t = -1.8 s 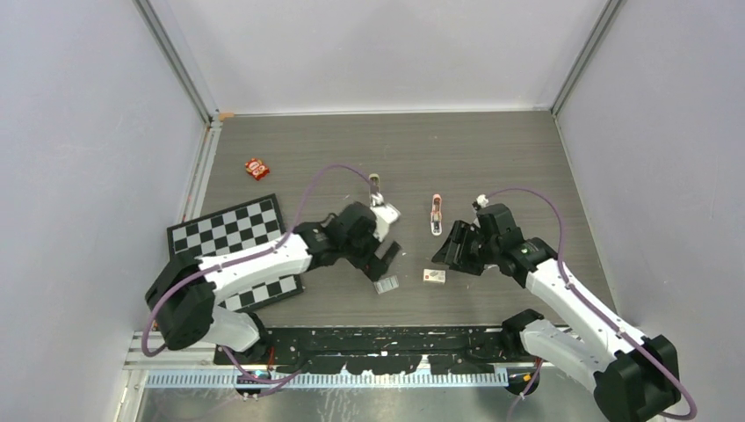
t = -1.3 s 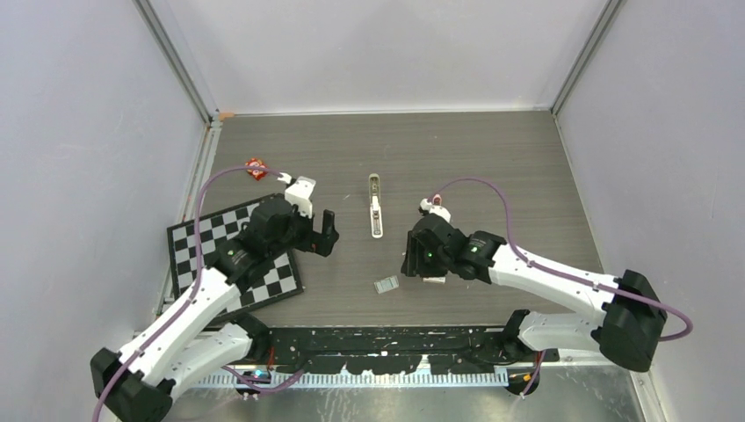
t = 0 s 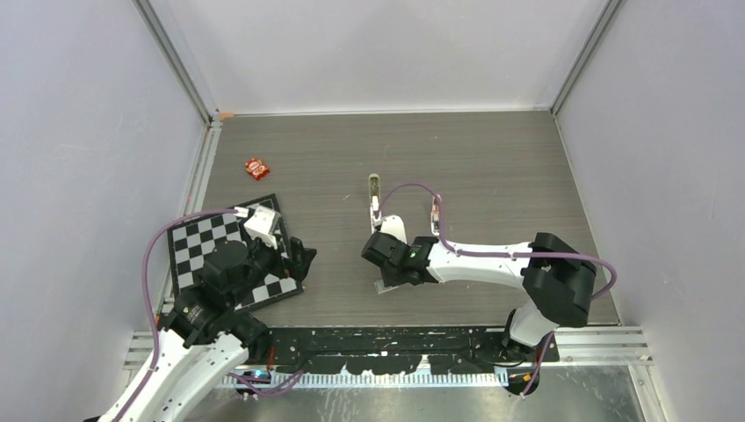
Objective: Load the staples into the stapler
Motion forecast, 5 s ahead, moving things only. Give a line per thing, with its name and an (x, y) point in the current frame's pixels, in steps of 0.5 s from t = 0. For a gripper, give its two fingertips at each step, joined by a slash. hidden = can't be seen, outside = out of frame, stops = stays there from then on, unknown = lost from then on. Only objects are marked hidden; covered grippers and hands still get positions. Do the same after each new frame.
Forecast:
robot's left gripper: (283, 236)/(316, 249) (283, 237)/(316, 249) (283, 237)/(316, 249) (283, 237)/(316, 249) (283, 237)/(316, 249) (283, 237)/(316, 249) (283, 237)/(316, 249) (283, 237)/(316, 249) (283, 237)/(316, 249) (283, 237)/(316, 249) (309, 250)/(320, 253)

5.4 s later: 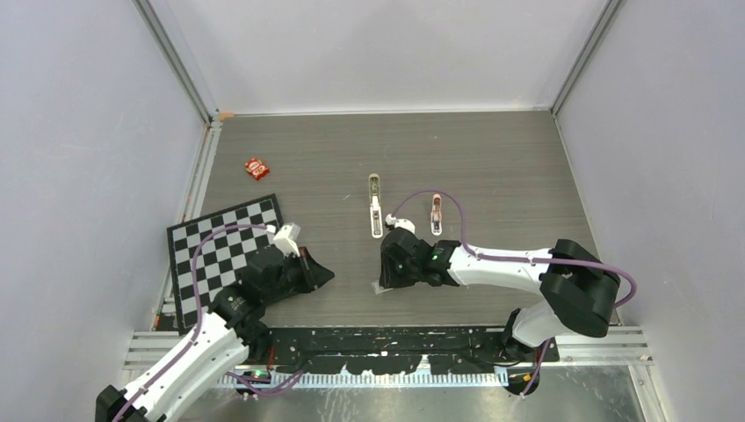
robot's left gripper: (332, 274)/(333, 273) (347, 276)/(347, 276) (355, 283)/(355, 283) (368, 285)/(368, 285) stops

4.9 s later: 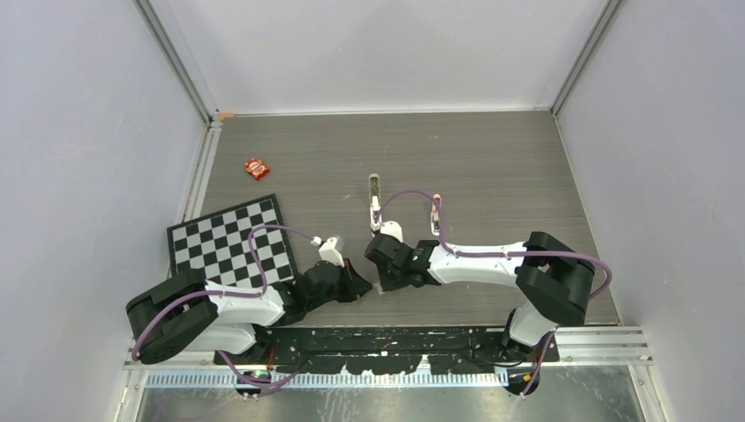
robot's left gripper: (370, 284)/(370, 284) (369, 284)/(370, 284) (367, 284)/(368, 284) (342, 264)/(356, 264) (302, 253)/(334, 258) (288, 252)/(322, 267) (272, 250)/(304, 265) stops
robot's right gripper: (383, 283)/(390, 281) (384, 284)/(390, 282) (385, 284)/(389, 282) (384, 280)/(388, 279) (402, 253)/(407, 253) (417, 252)/(422, 251) (414, 253)/(421, 252) (418, 253)/(427, 252) (430, 251)/(436, 251) (426, 251)/(434, 251) (414, 255)/(424, 254)

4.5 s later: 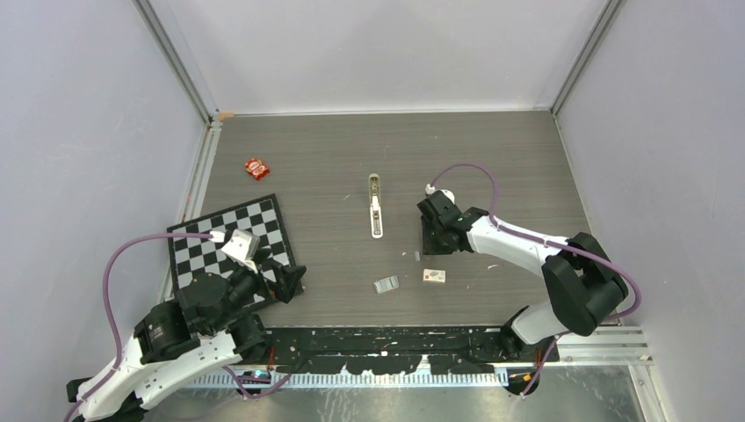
small staple strip: (417, 255) hidden hidden hidden hidden (383, 234) (384, 232) (383, 230) (381, 227) stops
robot's left gripper: (274, 250)/(306, 265) (274, 250)/(306, 265) (273, 249)/(305, 265) (276, 250)/(310, 263) (314, 236)/(340, 238) (354, 219)/(364, 214) (373, 224)/(377, 221) (381, 221)/(384, 221) (379, 218)/(380, 218) stops
robot's right gripper: (425, 251)/(433, 251) (413, 255)/(424, 254) (414, 260)/(424, 259) (414, 258)/(419, 257) (408, 246)/(412, 246) (387, 234)/(390, 234) (381, 234)/(383, 234) stops

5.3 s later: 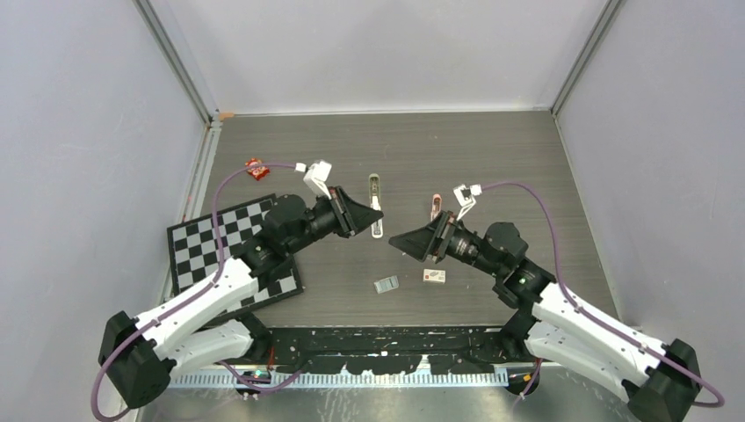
robot's right gripper: (391, 239)/(401, 237) (423, 247)/(443, 244) (435, 255)/(457, 252) (442, 259)/(466, 255) stops

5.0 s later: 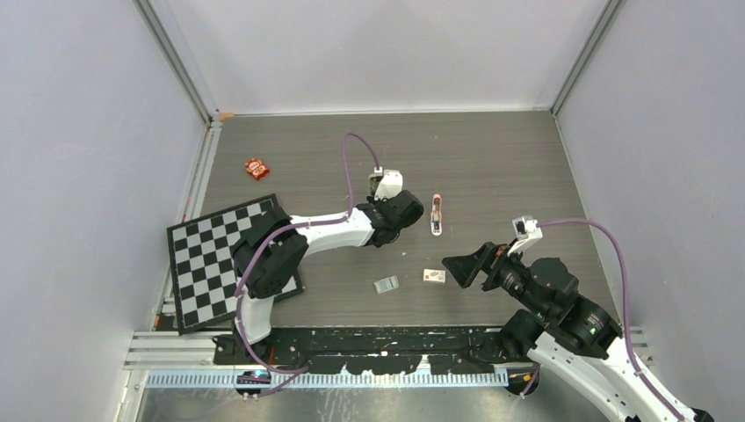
olive and white stapler: (375, 206) (375, 206) (375, 206) (375, 206) (375, 206) (376, 206) (376, 206) (376, 207) (378, 214) (375, 219) (374, 222)
robot's left gripper: (375, 215)/(379, 215) (374, 215)/(378, 216) (374, 216)/(378, 217) (373, 217)/(381, 218) (366, 213)/(376, 213) (359, 218)/(367, 216) (367, 220)/(375, 218) (371, 220)/(375, 219) (373, 217)/(376, 217) (359, 226)/(365, 225) (353, 222)/(362, 220)
robot's right gripper: (443, 259)/(467, 255) (443, 259)/(467, 255) (444, 259)/(468, 255) (444, 259)/(468, 255) (441, 252)/(468, 252) (403, 213)/(429, 213) (380, 170)/(399, 172) (372, 172)/(380, 173) (378, 188)/(384, 189) (383, 203)/(390, 203) (375, 207)/(388, 212)

